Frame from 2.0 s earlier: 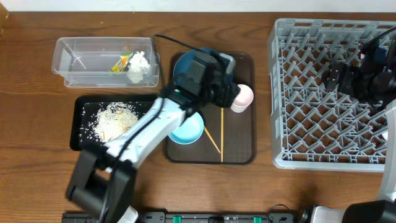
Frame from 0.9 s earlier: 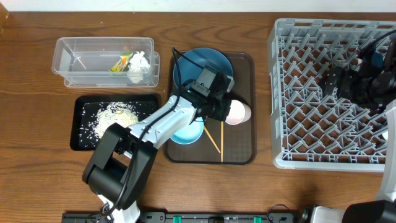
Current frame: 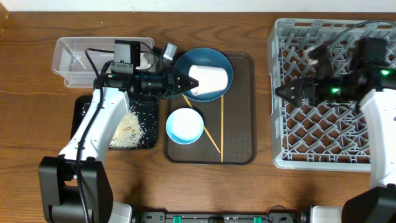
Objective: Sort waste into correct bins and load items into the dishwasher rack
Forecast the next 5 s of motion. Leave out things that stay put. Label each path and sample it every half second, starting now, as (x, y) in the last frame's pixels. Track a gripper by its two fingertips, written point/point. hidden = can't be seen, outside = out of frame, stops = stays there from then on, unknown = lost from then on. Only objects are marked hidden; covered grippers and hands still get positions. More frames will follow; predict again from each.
pink cup: (209, 80) (216, 85) (220, 88) (220, 89) (230, 88) (287, 83) (344, 78) (380, 83) (382, 106) (380, 115) (379, 114)
robot's left gripper: (198, 84)/(198, 83) (210, 91)/(210, 91) (211, 92)/(211, 92) (211, 93)/(211, 93) (210, 93)/(211, 92) (185, 112)/(193, 107) (157, 112)/(167, 109) stops
robot's right gripper: (274, 91)/(293, 84) (234, 103)/(241, 84) (223, 102)/(224, 83) (224, 102)/(224, 84) (223, 101)/(223, 85) (241, 99)/(250, 90) (337, 66)/(356, 69) (392, 90)/outside (386, 106)/outside (378, 104)/outside (372, 88)/outside

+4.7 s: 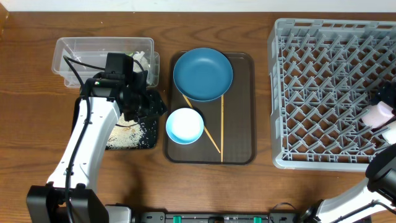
dark blue plate: (203, 74) (203, 74) (203, 74) (203, 74) (202, 75) (224, 63) (278, 30) (335, 12) (386, 19) (392, 28) hidden
robot's left gripper: (155, 111)/(166, 109) (151, 115)/(164, 112) (140, 122)/(156, 119) stops
robot's right gripper: (377, 103)/outside (355, 60)/(381, 72) (250, 52)/(273, 50) (221, 73)/(237, 71) (228, 78)/(234, 78) (232, 74)/(232, 74) (296, 21)/(296, 21) outside outside outside outside

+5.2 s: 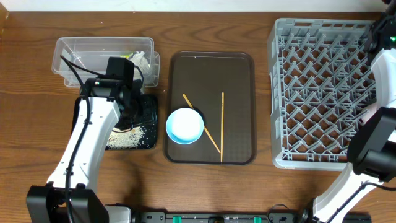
robot's left gripper: (138, 122)/(156, 119) (138, 122)/(156, 119) (138, 122)/(156, 119) (139, 121)/(156, 118) (127, 124)/(145, 120) (108, 130)/(125, 121) stops
robot's right gripper: outside outside (393, 42)/outside (326, 36)/(362, 23) (236, 66)/(256, 54) (196, 104)/(211, 94) (192, 120)/(203, 112) (198, 116)/(206, 111) (198, 120)/(203, 116) (201, 116)/(201, 116) (235, 59)/(235, 59)

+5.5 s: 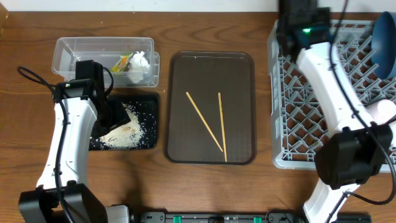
small light blue bowl: hidden (372, 33) (367, 37) (357, 43) (344, 46) (351, 45) (346, 53) (325, 67) hidden (319, 71) (319, 71)
robot's right gripper: (330, 16)/(330, 16) (380, 28)/(380, 28) (378, 36)/(378, 36) (366, 42)/(366, 42) (353, 44)/(353, 44) (361, 42)/(361, 42) (355, 52)/(355, 52) (318, 62)/(324, 59) (293, 53)/(319, 49) (222, 94)/(240, 88) (214, 121)/(230, 116)

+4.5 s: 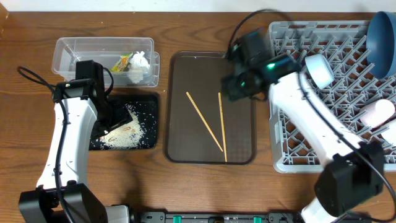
wooden chopstick: (223, 127) (223, 127) (223, 127) (226, 126) (245, 103) (266, 82) (280, 98) (288, 108) hidden hidden hidden
robot's right gripper: (222, 94)/(240, 88) (214, 121)/(230, 116) (220, 126)/(229, 124) (226, 124)/(226, 124) (230, 123)/(230, 123) (271, 81)/(271, 81) (292, 94)/(292, 94) (285, 110)/(285, 110) (282, 110)/(287, 110) (281, 80)/(287, 79) (215, 102)/(226, 96)

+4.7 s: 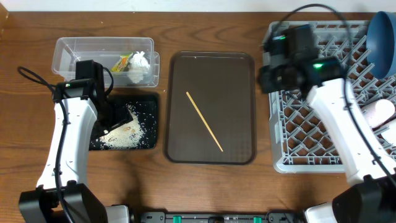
wooden chopstick: (205, 121) (206, 121) (207, 120) (214, 116) (245, 91) (285, 87) (287, 101) (283, 113) hidden hidden hidden
robot's left gripper: (105, 132)/(127, 121) (105, 132)/(127, 121) (105, 132)/(127, 121) (105, 132)/(127, 121) (105, 132)/(127, 121) (105, 132)/(127, 121) (105, 132)/(127, 121) (105, 132)/(127, 121) (114, 122)/(136, 113) (134, 129)/(157, 128) (117, 128)/(144, 126)
robot's right gripper: (255, 81)/(264, 79) (202, 118)/(212, 111) (206, 126)/(211, 123) (212, 126)/(212, 126) (241, 96)/(241, 96) (293, 91)/(293, 91) (287, 107)/(287, 107) (281, 109)/(289, 109) (275, 82)/(299, 81) (270, 88)/(301, 87) (278, 99)/(311, 96)

